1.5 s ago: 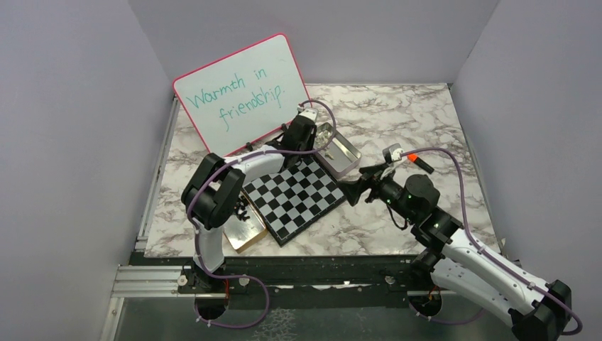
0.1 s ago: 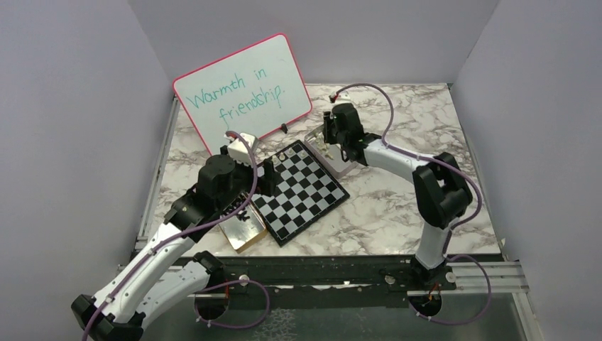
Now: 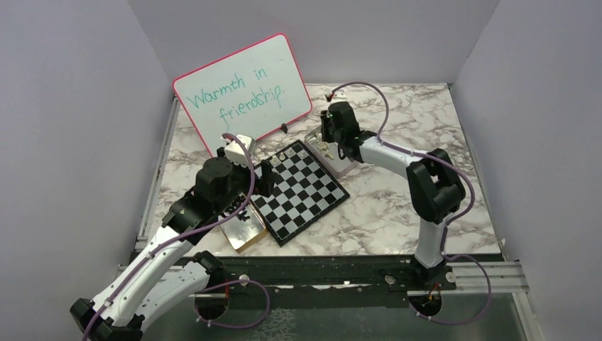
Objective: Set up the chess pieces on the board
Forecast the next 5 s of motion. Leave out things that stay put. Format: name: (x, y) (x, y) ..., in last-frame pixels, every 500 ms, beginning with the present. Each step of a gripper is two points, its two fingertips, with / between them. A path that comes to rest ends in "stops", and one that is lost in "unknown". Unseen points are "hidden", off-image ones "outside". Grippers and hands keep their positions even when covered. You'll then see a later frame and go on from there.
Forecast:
robot's left gripper: (249, 164)/(277, 173) (236, 161)/(265, 169) (236, 162)/(266, 169) (236, 162)/(265, 169) (236, 162)/(265, 169) (234, 161)/(264, 168) stops
robot's right gripper: (322, 130)/(328, 129) (320, 126)/(324, 125) (325, 132)/(328, 131) (325, 130)/(329, 129) (326, 130)/(328, 130) (326, 124)/(327, 124) (315, 138)/(316, 137) (292, 157)/(294, 156) stops

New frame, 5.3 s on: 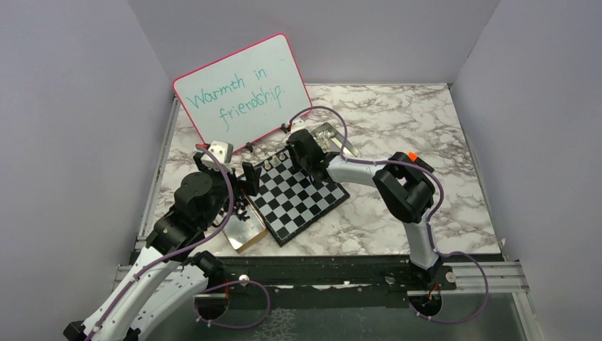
robot's left gripper: (230, 161)/(260, 167) (231, 161)/(262, 168) (242, 162)/(271, 169) (244, 162)/(271, 167) (237, 167)/(265, 171) (235, 166)/(263, 170) (234, 165)/(262, 169) (230, 164)/(259, 167) (224, 162)/(253, 164) (212, 161)/(243, 161) (212, 161)/(243, 161)
robot's right gripper: (292, 157)/(296, 156) (291, 153)/(297, 151) (306, 135)/(312, 133) (326, 132)/(332, 131) (322, 139)/(327, 138) (321, 142)/(325, 141) (323, 141)/(324, 141) (322, 131)/(324, 131) (300, 147)/(301, 146) (280, 166)/(281, 165) (280, 161)/(282, 160)

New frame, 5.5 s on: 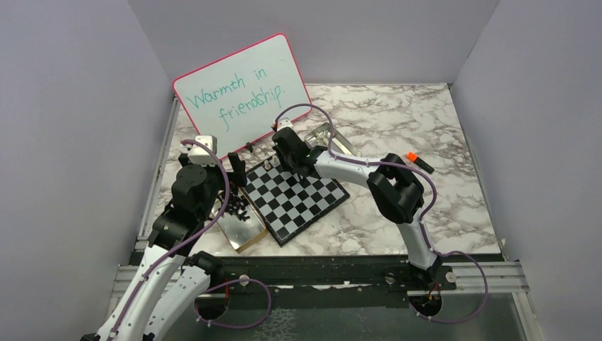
robot's right gripper: (284, 161)/(285, 160) (285, 162)/(287, 161) (285, 162)/(288, 160) (285, 161)/(290, 159) (309, 130)/(314, 129) (316, 134)/(321, 132) (314, 137)/(319, 136) (316, 138)/(318, 137) (317, 127)/(318, 127) (294, 146)/(296, 146) (279, 166)/(281, 165)

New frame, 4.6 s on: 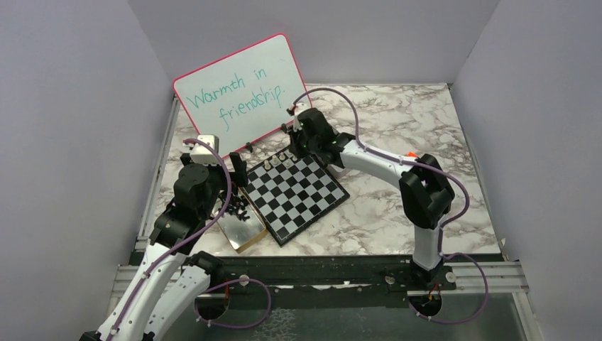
robot's right gripper: (290, 150)/(292, 149) (279, 167)/(281, 166) (279, 168)/(281, 167) (278, 166)/(280, 165) (278, 167)/(281, 165) (276, 165)/(281, 162) (287, 144)/(292, 141) (328, 132)/(333, 131) (320, 140)/(325, 139) (316, 141)/(321, 139) (317, 140)/(320, 140)

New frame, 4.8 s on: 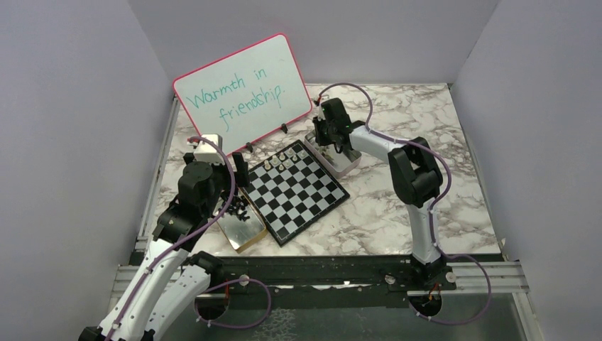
robot's right gripper: (316, 141)/(319, 140) (315, 141)/(320, 139) (317, 144)/(319, 144) (319, 135)/(321, 135) (311, 134)/(313, 133) (273, 159)/(274, 158) (269, 168)/(271, 167) (271, 171)/(273, 170) (271, 172)/(273, 170) (270, 173)/(274, 170) (277, 161)/(282, 158)

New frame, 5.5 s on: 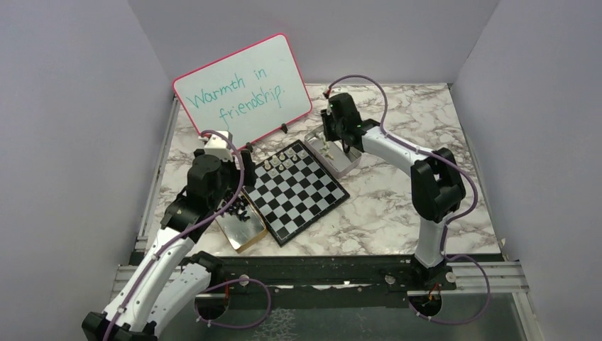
white chess piece: (325, 144) (325, 144) (325, 144) (325, 144) hidden hidden (303, 150) (303, 148) (305, 148) (309, 149) (305, 144)
robot's left gripper: (224, 161)/(254, 163) (230, 166)/(258, 169) (229, 165)/(258, 168) (229, 165)/(257, 168) (239, 167)/(264, 167) (268, 151)/(285, 150) (292, 142)/(301, 141) (298, 144)/(303, 143) (301, 146)/(304, 145) (304, 147)/(304, 147) (296, 136)/(296, 136)
robot's right gripper: (324, 133)/(330, 132) (325, 136)/(330, 135) (322, 138)/(328, 136) (323, 139)/(326, 138) (325, 129)/(329, 127) (319, 142)/(321, 138) (303, 151)/(304, 147) (301, 151)/(302, 146) (301, 150)/(302, 145) (300, 154)/(304, 142) (308, 158)/(313, 147)

